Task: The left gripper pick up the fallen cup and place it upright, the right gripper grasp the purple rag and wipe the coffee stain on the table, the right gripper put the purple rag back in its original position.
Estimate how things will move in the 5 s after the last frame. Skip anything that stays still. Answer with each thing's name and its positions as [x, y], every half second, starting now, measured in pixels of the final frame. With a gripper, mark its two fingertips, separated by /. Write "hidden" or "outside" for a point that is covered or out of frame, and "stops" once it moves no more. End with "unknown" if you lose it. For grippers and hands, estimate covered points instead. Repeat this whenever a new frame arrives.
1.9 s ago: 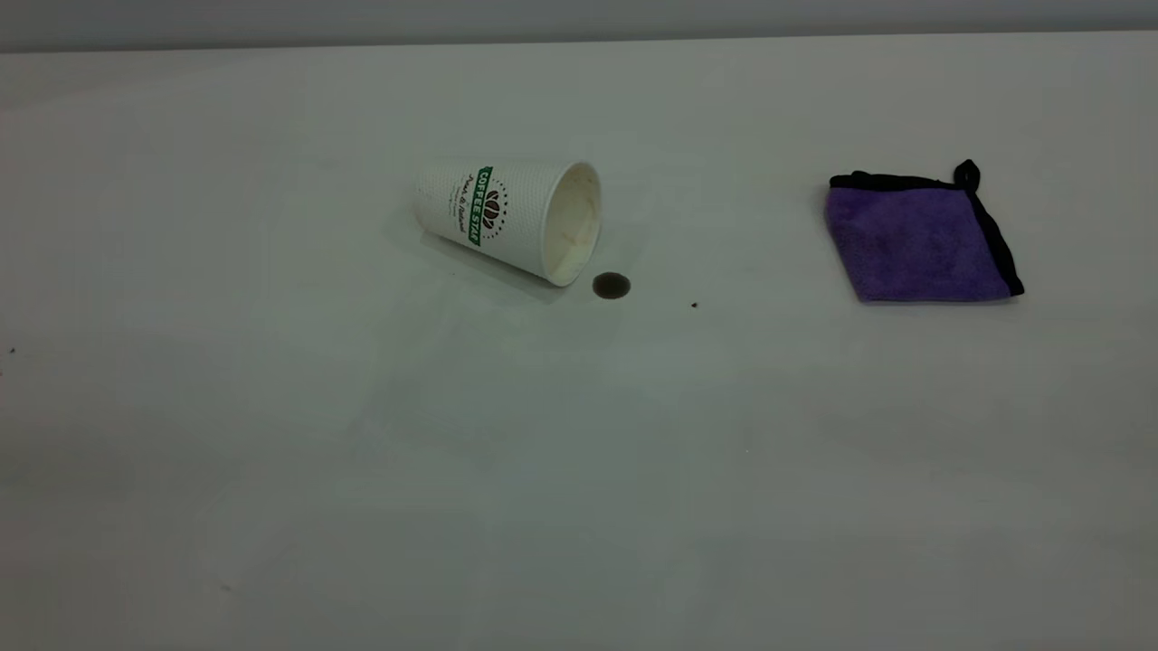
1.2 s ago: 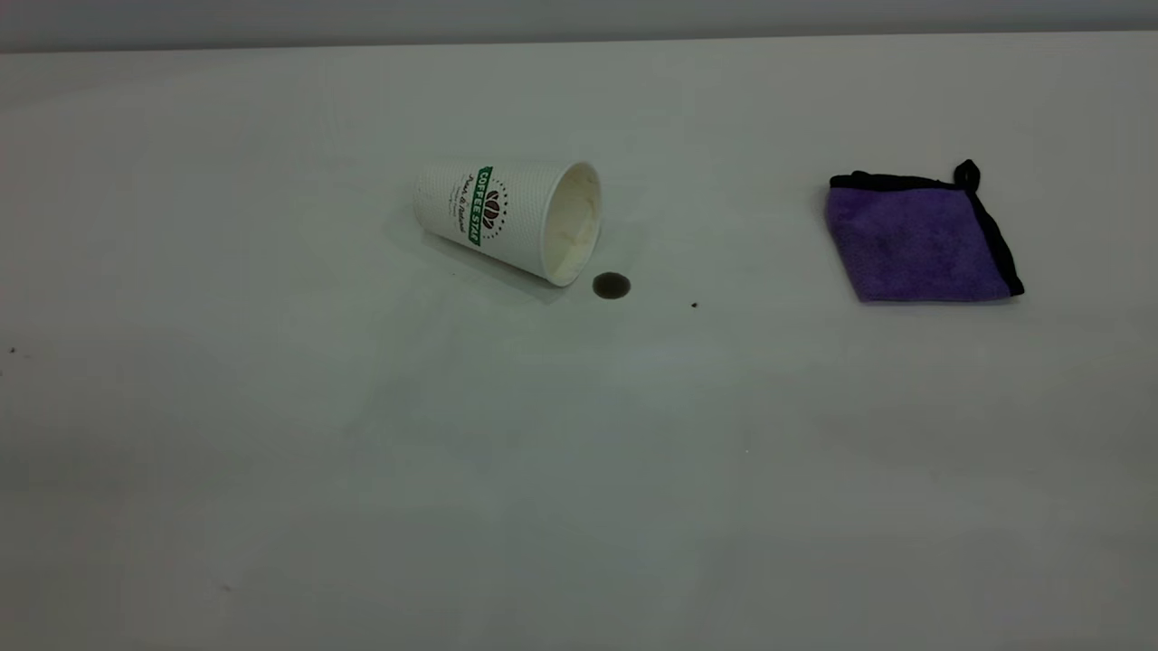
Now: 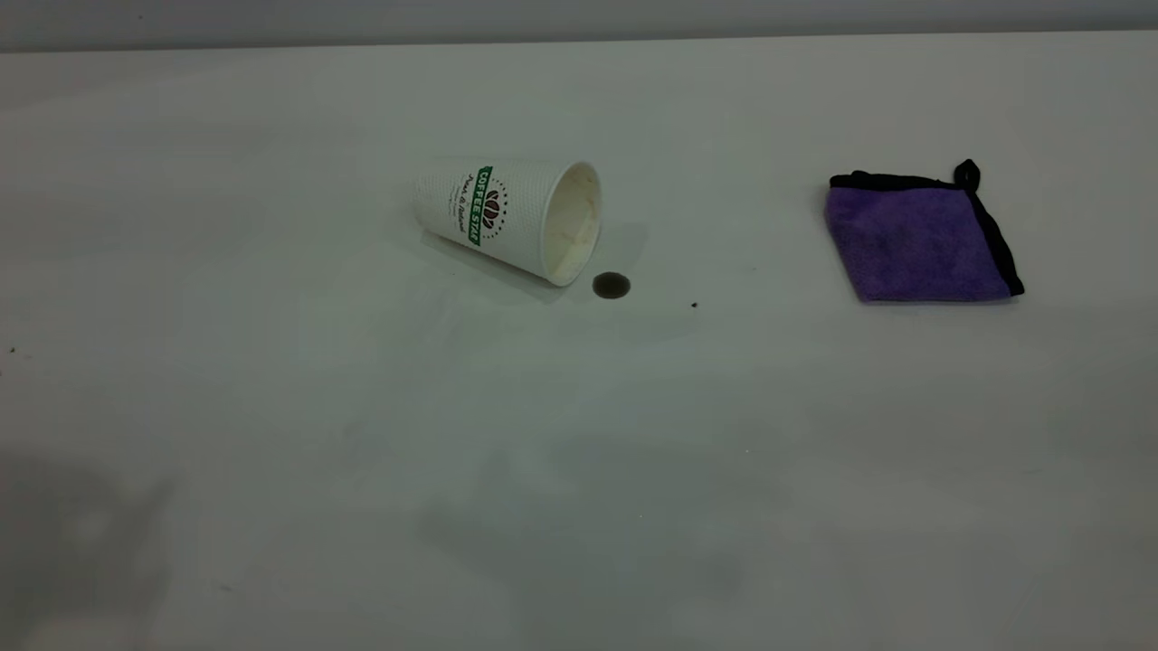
white paper cup: [512, 221] [512, 221] [512, 221] [512, 221] [512, 221] [491, 207] [463, 188] [441, 153] [420, 119] [398, 103] [392, 149]
robot's left gripper: outside [67, 17]/[157, 28] [245, 58]/[329, 110] [468, 81]/[541, 128] [529, 122]/[594, 168] [494, 152]/[549, 202] [467, 139]/[470, 142] [451, 63]/[452, 63] [371, 50]/[372, 51] [330, 14]/[331, 13] [336, 98]/[336, 98]

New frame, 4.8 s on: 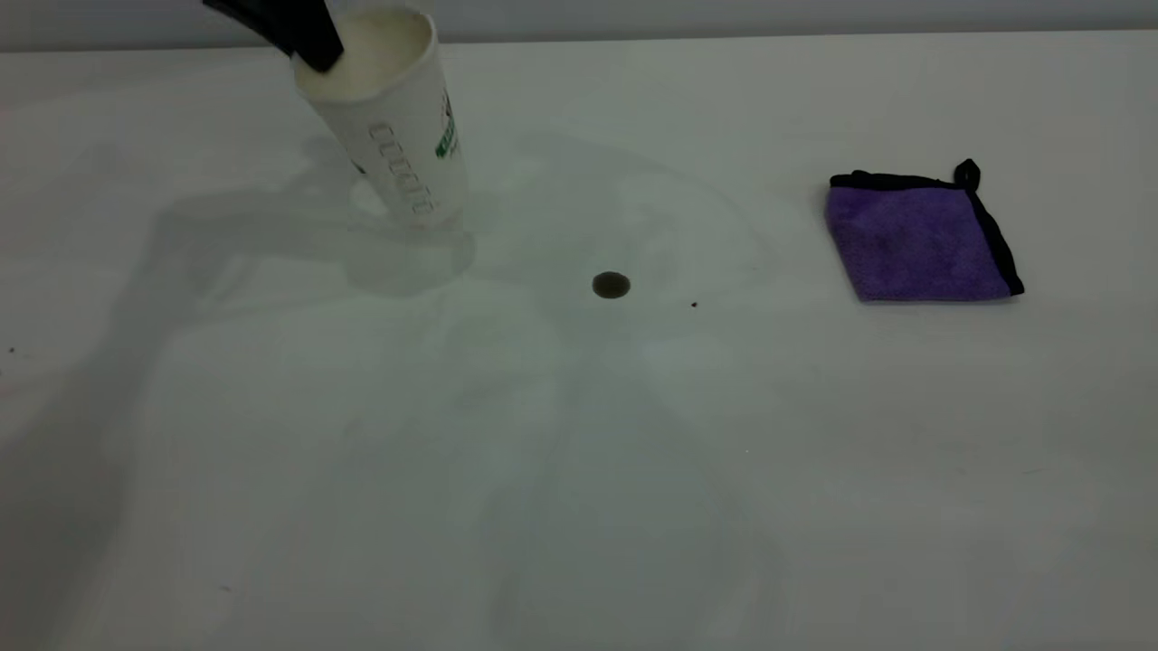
white paper cup: [387, 114] [396, 185] [402, 190] stops
robot's left gripper: [328, 53]/[328, 53] [342, 134]/[343, 134] [342, 137]/[368, 135] [324, 69]/[370, 61] outside outside outside outside outside outside outside

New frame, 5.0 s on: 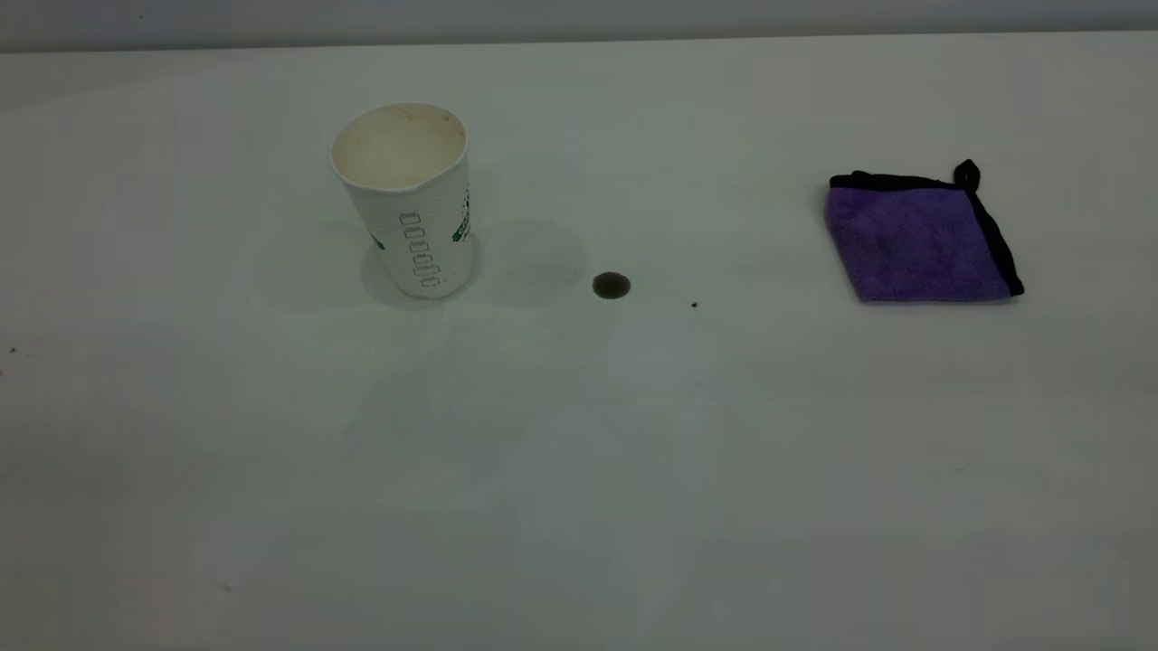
purple rag with black trim: [921, 237] [921, 237] [921, 237] [921, 237] [921, 237] [915, 241] [762, 259] [646, 257] [605, 354] [629, 327] [702, 278]
robot's right gripper: outside outside [992, 87]/[1076, 64] [911, 223]/[975, 195] [875, 218]/[932, 189] [900, 258]/[934, 240] [764, 266]/[769, 264] [644, 258]/[649, 255] [595, 358]/[600, 356] [593, 360]/[598, 357] [760, 242]/[765, 239]

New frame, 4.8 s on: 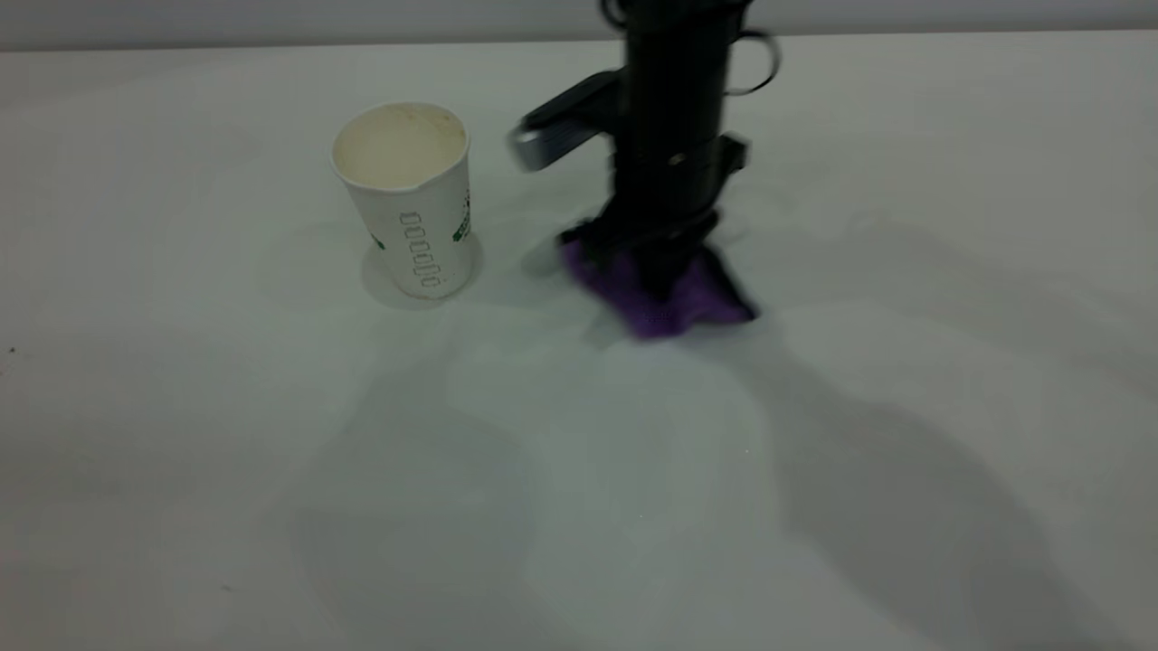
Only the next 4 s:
purple rag with black trim: [657, 282] [752, 274] [846, 265] [899, 260] stops
robot's right gripper: [654, 284]/[659, 280] [889, 230]/[895, 228] [889, 255]/[901, 255] [874, 166]/[934, 168] outside outside outside outside outside

